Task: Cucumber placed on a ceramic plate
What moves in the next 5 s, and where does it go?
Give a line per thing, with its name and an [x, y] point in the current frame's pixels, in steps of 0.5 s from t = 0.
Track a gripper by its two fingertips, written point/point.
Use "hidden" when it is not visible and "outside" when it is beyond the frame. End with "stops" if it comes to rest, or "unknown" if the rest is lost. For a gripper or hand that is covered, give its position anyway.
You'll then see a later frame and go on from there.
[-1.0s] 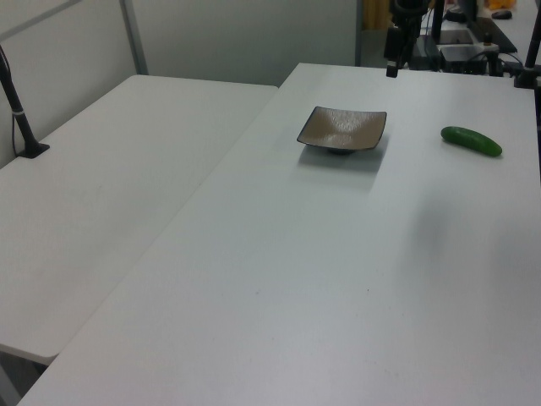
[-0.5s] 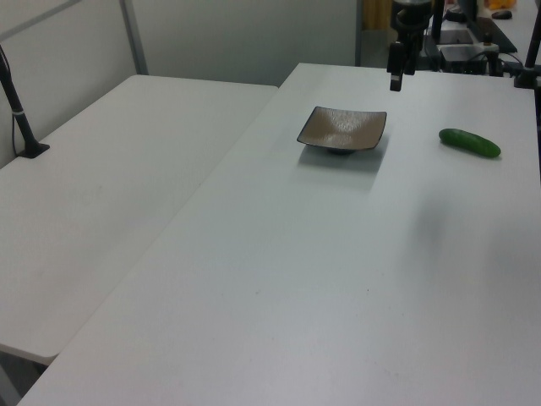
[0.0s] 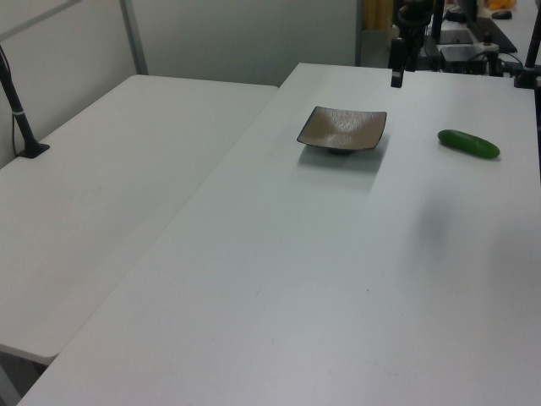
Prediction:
green cucumber: [468, 144] [467, 145] [468, 145] [469, 143] [468, 144] [467, 144] [455, 139] [429, 115] [400, 90] [372, 98] [348, 126]
black robot gripper: [396, 86]/[410, 70] [421, 75]/[436, 61] [460, 84]/[477, 70] [466, 116]/[480, 102] [464, 135]/[476, 121] [461, 153]/[470, 139] [448, 148]/[455, 135] [422, 123]/[431, 111] [391, 97]/[402, 86] [364, 101]/[379, 89] [340, 119]/[361, 106]

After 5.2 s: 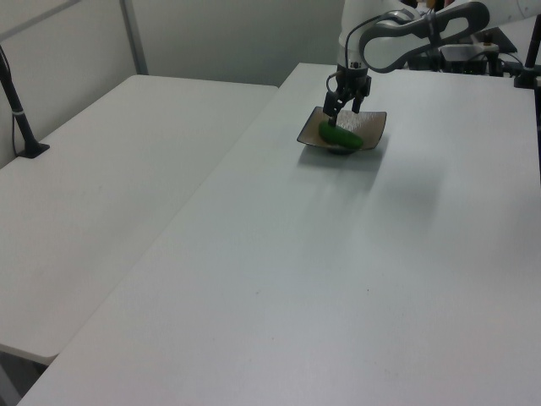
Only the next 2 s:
black robot gripper: [332, 125]/[355, 112] [340, 98]/[364, 86] [374, 61]/[397, 52] [400, 80]/[415, 65] [398, 89]/[413, 74]

